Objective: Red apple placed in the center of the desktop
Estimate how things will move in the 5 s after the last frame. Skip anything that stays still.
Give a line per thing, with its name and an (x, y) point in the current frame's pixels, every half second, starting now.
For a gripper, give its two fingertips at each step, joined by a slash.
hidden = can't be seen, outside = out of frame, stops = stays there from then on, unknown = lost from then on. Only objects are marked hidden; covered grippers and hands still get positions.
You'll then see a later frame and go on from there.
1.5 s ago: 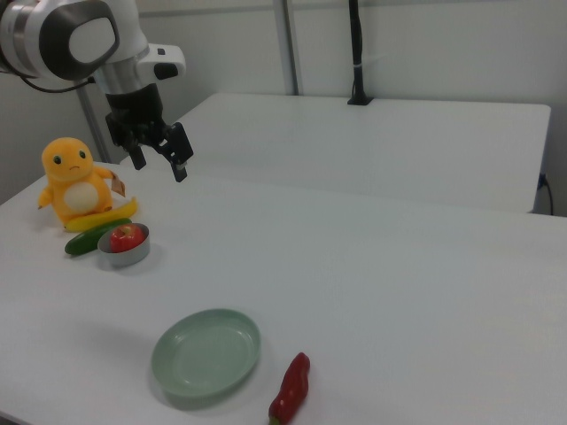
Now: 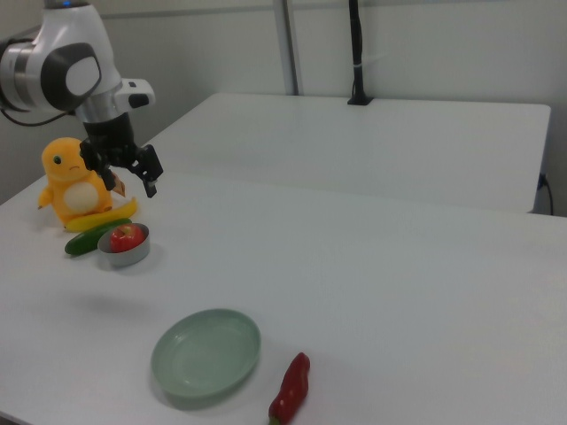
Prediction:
red apple: (127, 241) (127, 241) (127, 241) (127, 241) (127, 241) (127, 240) (128, 229) (129, 210) (146, 206) (186, 226) (226, 246)
gripper: (153, 195)/(116, 189) (149, 212)/(114, 207) (144, 222)/(109, 217) (144, 230)/(109, 227) (146, 233)/(115, 233) (142, 234)/(118, 235) (141, 226)/(116, 227) (138, 204)/(113, 204) (160, 188)/(134, 188) (217, 197)/(190, 199) (252, 233)/(224, 231)

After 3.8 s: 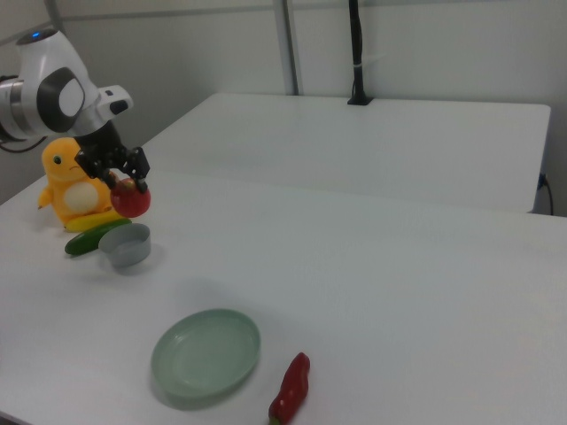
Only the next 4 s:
red apple: (130, 198) (170, 218) (210, 238) (245, 258) (251, 274) stops
gripper: (145, 190)/(119, 191) (193, 192)/(166, 194) (242, 214)/(213, 213) (265, 253)/(237, 250) (267, 273)/(240, 268) (275, 273)/(240, 264) (273, 246)/(239, 233) (243, 200)/(211, 182) (184, 180)/(153, 161)

